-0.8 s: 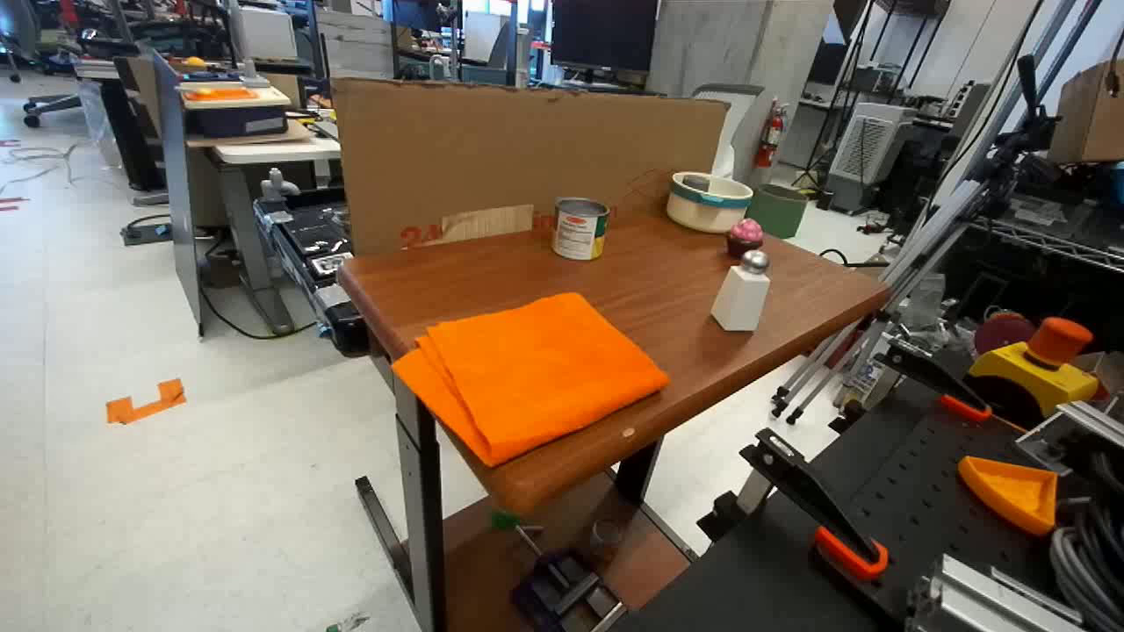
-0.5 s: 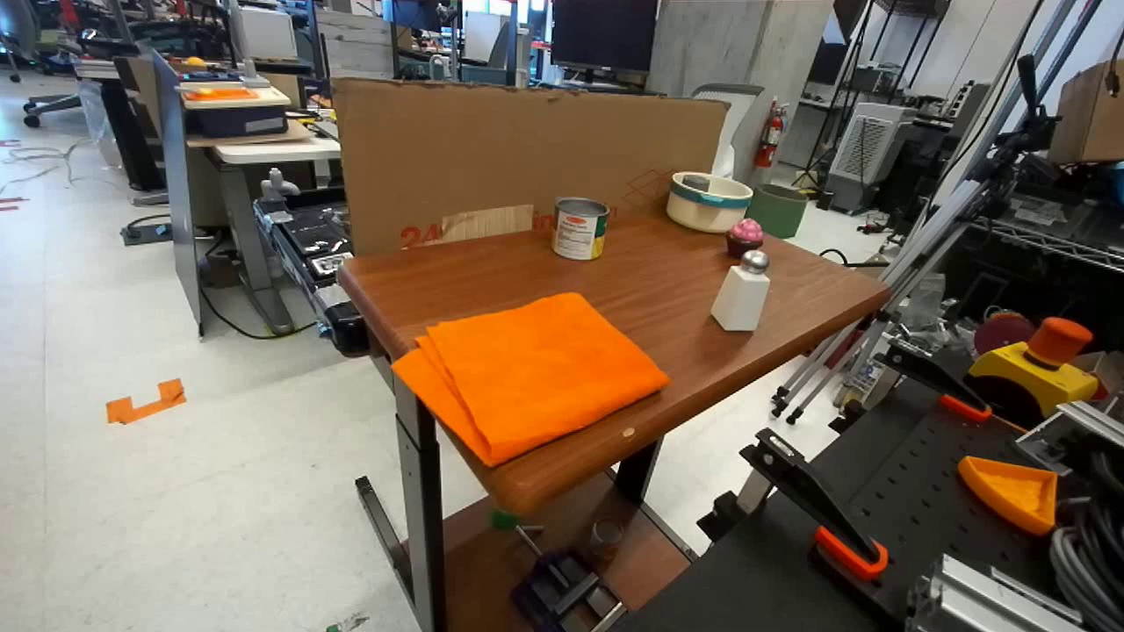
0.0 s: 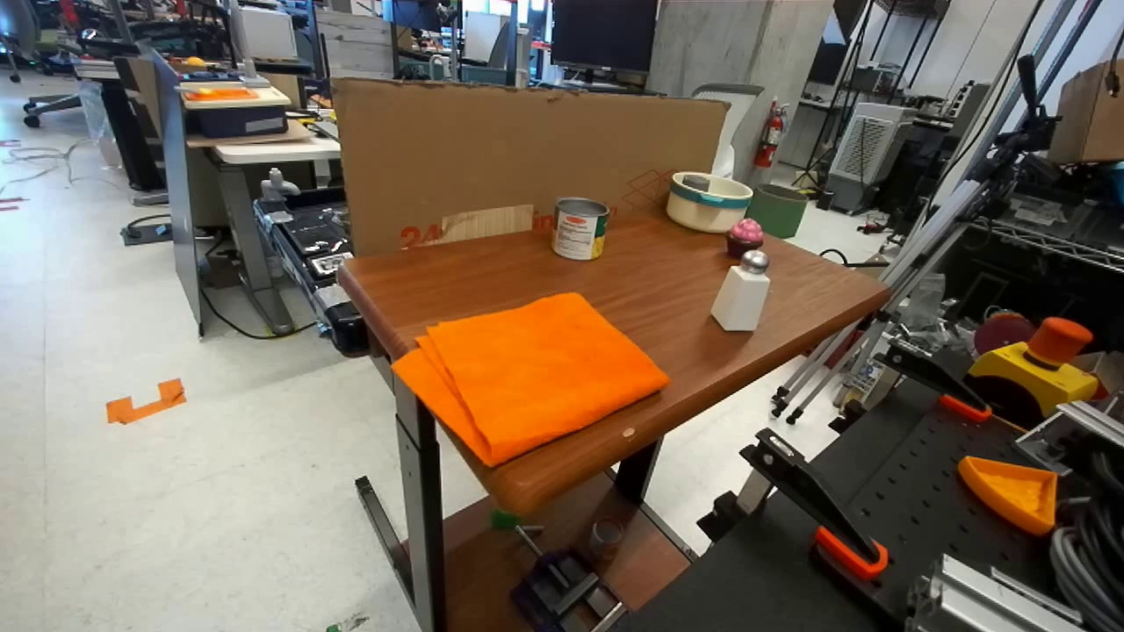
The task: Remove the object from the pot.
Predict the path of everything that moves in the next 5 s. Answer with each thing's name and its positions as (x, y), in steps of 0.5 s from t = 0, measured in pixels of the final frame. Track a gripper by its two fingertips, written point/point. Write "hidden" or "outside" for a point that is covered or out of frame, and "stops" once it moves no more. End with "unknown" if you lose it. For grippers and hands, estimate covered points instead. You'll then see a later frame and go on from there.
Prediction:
gripper: outside outside outside outside outside outside (791, 52)/(737, 38) (762, 91)/(711, 81) (760, 133)/(712, 127) (753, 161)/(706, 158) (743, 173)/(698, 172)

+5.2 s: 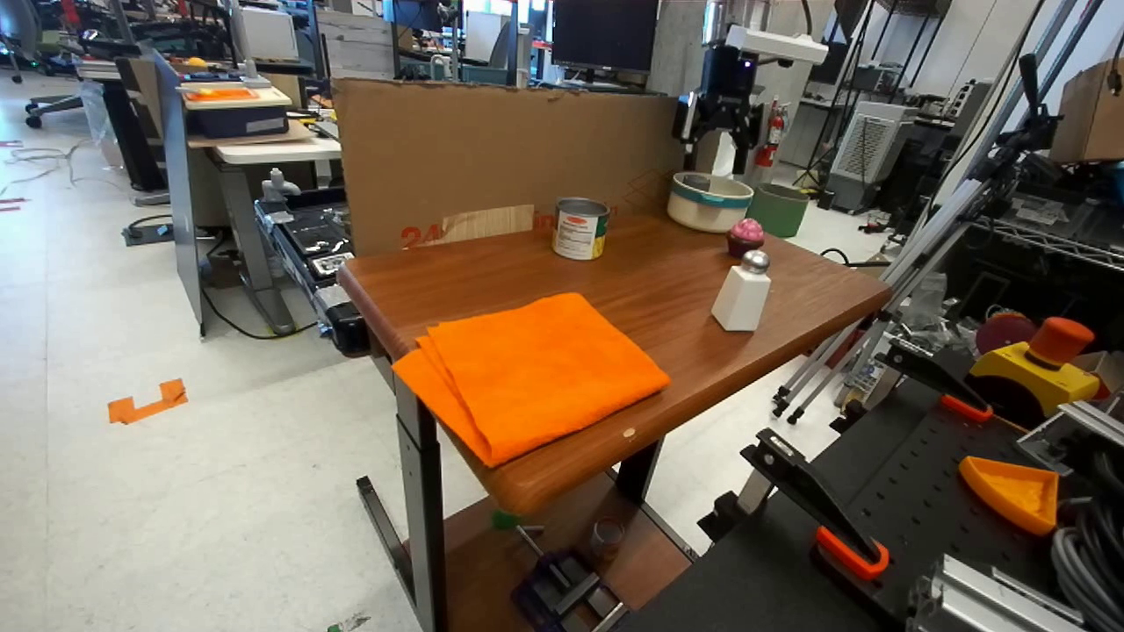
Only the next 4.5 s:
gray block: (696, 198) (699, 198) (702, 198) (710, 169) (715, 126) (770, 174) (835, 243) (854, 272) stops
gripper: (737, 175)/(691, 174) (725, 185)/(683, 184) (717, 199)/(696, 199) (725, 171)/(709, 172) (724, 132)/(713, 133) (784, 169)/(773, 169) (861, 250)/(847, 252) (877, 276)/(860, 278) (896, 253)/(854, 254) unknown

